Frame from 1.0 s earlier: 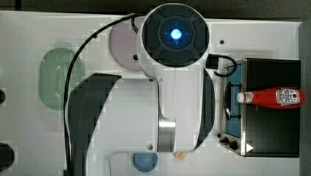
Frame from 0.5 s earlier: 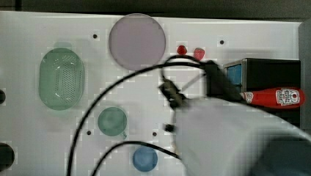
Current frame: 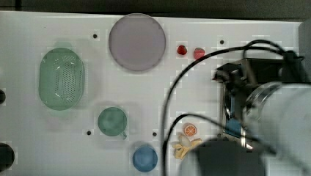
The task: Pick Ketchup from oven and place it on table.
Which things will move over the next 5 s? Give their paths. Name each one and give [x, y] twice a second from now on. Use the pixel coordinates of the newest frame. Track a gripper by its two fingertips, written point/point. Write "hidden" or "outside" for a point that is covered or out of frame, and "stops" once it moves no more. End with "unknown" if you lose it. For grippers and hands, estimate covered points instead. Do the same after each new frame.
red ketchup bottle: hidden [273, 98] [273, 98] [273, 98] [272, 101] [273, 100] [269, 99] [261, 88] hidden hidden hidden
gripper: [240, 115]/[223, 80] [265, 112]/[258, 82] [291, 110]/[288, 81] [287, 111]/[287, 86] [282, 115]/[282, 91] [284, 111]/[284, 93] [278, 113]/[277, 95] [265, 82]/[262, 59] [193, 59]/[181, 36] [166, 77]/[152, 61] [162, 94]/[151, 80]

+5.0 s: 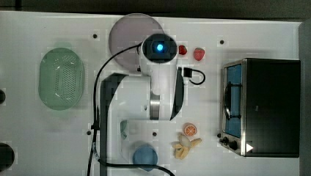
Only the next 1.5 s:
gripper: [163, 93]/[151, 79] [168, 102]/[158, 90] [174, 111]/[163, 96] [162, 100]/[147, 81]

